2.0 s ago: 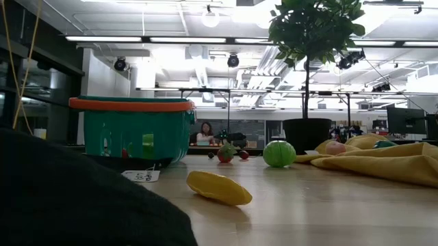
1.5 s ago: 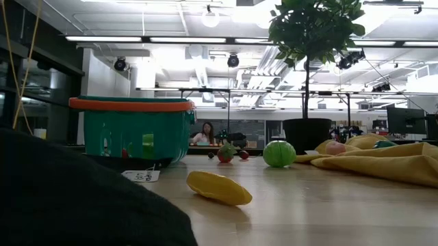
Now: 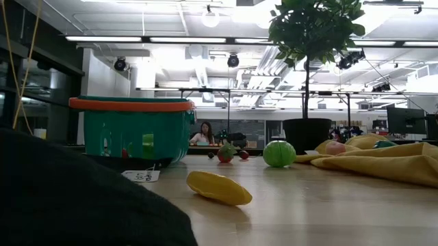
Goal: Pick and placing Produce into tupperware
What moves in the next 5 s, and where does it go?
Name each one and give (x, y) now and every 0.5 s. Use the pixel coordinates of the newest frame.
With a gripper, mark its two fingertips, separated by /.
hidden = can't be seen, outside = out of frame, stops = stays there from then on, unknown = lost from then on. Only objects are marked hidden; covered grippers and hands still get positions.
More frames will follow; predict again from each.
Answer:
dark toy cherry: hidden hidden hidden hidden hidden (244, 2) (209, 3) (192, 11) (186, 10) (182, 10) (182, 16)
robot's right gripper: outside outside outside outside outside/(318, 1) outside outside/(209, 11) (185, 11)/(192, 24) (176, 6)/(183, 18) (175, 5)/(182, 18) (177, 18)/(183, 28)

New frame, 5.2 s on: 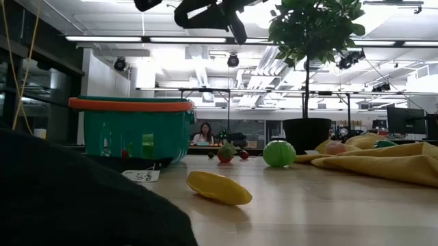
dark toy cherry: (182, 17) (181, 15) (179, 11) (177, 7) (175, 3) stops
robot's right gripper: (175, 14)/(181, 25) (174, 12)/(180, 23) (170, 1)/(176, 13) stops

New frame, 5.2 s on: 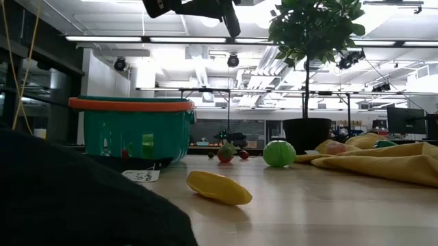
dark toy cherry: (174, 3) (174, 3) (175, 3) (171, 6) (168, 10) (165, 21) (155, 56) (144, 98) hidden hidden hidden
robot's left gripper: outside outside outside outside outside outside (148, 29)/(148, 29) (142, 73)/(142, 73) (136, 89)/(136, 89) (143, 96)/(143, 96) (144, 100)/(144, 100)
robot's right gripper: outside/(175, 11) outside/(175, 11) outside/(175, 11) (172, 9)/(182, 29) (187, 33)/(196, 51) (290, 31)/(282, 64) (341, 26)/(323, 63) (343, 24)/(327, 62) (329, 28)/(317, 64) (326, 29)/(314, 64) (323, 28)/(311, 63)

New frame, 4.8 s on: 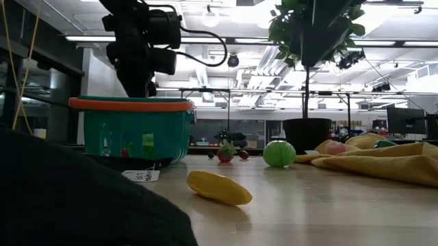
robot's left gripper: (143, 100)/(143, 100) (144, 101)/(143, 100) (143, 101)/(142, 98) (139, 101)/(138, 98) (135, 103)/(134, 100) (132, 103)/(131, 100) (131, 105)/(131, 103) (128, 105)/(128, 103) (129, 104)/(128, 101) (160, 66)/(160, 65) outside
robot's right gripper: (324, 29)/(312, 64) (322, 28)/(311, 63) (321, 29)/(310, 63) (319, 30)/(309, 64) (315, 27)/(306, 62) (314, 25)/(305, 61) (314, 25)/(305, 61) (314, 25)/(305, 61) (314, 25)/(305, 61) (311, 28)/(303, 62) (293, 37)/(291, 67)

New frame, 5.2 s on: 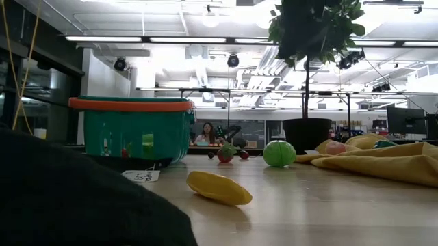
robot's right gripper: (285, 28)/(285, 57) (290, 23)/(293, 45) (291, 21)/(296, 43) (285, 19)/(291, 41) (309, 41)/(315, 57) (331, 42)/(340, 56) (365, 21)/(380, 41) outside (274, 24)/(286, 44) (322, 5)/(331, 22) (346, 33)/(355, 48)

